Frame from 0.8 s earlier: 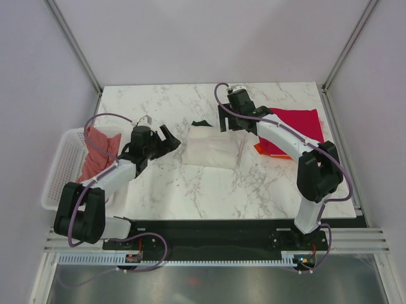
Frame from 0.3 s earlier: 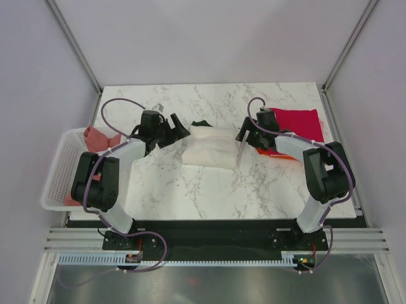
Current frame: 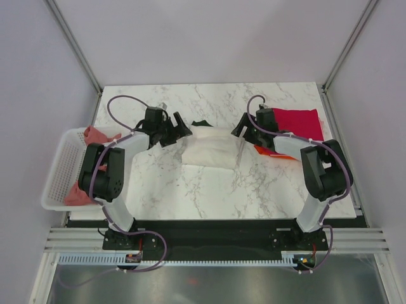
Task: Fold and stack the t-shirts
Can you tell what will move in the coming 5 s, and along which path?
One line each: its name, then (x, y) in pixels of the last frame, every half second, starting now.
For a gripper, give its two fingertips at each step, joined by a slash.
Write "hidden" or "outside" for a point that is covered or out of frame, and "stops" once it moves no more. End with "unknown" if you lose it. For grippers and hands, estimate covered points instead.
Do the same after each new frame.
folded white t-shirt: (212, 147) (212, 147) (212, 147) (212, 146) (210, 145) (207, 149) (235, 132) (285, 133) (298, 133) stops
robot's left gripper: (177, 141)/(191, 133) (180, 140)/(194, 133) (183, 138)/(196, 132) (190, 137)/(202, 132) (197, 135)/(199, 134) (194, 135)/(194, 135) (218, 123)/(219, 123) (275, 125)/(276, 125) (287, 119)/(287, 119) (260, 105)/(276, 103) (227, 96)/(244, 93)
robot's right gripper: (233, 133)/(247, 139) (232, 132)/(244, 138) (231, 130)/(243, 137) (234, 133)/(245, 138) (233, 134)/(234, 135) (228, 134)/(228, 134) (260, 114)/(260, 114) (316, 112)/(316, 112) (321, 117)/(321, 117) (317, 99)/(330, 109) (291, 113)/(291, 113)

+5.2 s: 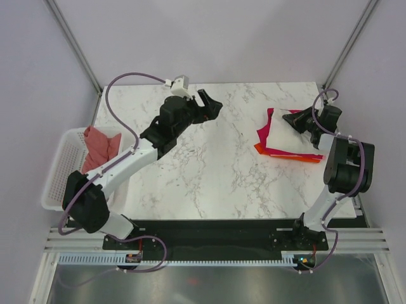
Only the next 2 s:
robot's left gripper: (204, 107)/(222, 104) (172, 140)/(189, 136) (167, 155)/(184, 151) (162, 159)/(180, 157) (158, 164)/(176, 163)
robot's right gripper: (285, 117)/(285, 117) (276, 109)/(276, 109) (273, 131)/(273, 131) (272, 127)/(272, 127) (247, 153)/(259, 152)

